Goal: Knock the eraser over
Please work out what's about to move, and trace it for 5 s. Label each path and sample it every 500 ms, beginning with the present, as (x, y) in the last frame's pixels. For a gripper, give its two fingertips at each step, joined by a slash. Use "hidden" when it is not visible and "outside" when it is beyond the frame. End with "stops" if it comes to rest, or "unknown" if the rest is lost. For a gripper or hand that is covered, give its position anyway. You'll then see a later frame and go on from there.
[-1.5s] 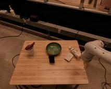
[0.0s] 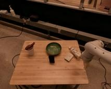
robot's right gripper: (85, 68)/(78, 59) (85, 68)/(78, 59) (85, 68)/(78, 59) (81, 63)/(77, 58) (70, 51)/(69, 50) (69, 49)/(68, 48) (61, 50)/(61, 49) (57, 51)/(57, 51) (55, 52)/(54, 52) (54, 52)/(53, 52) (53, 54)/(53, 53)

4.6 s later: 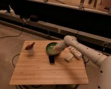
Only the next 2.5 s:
robot's right gripper: (54, 53)/(53, 52) (53, 54)/(52, 53) (51, 55)/(51, 55) (52, 56)/(51, 56) stops

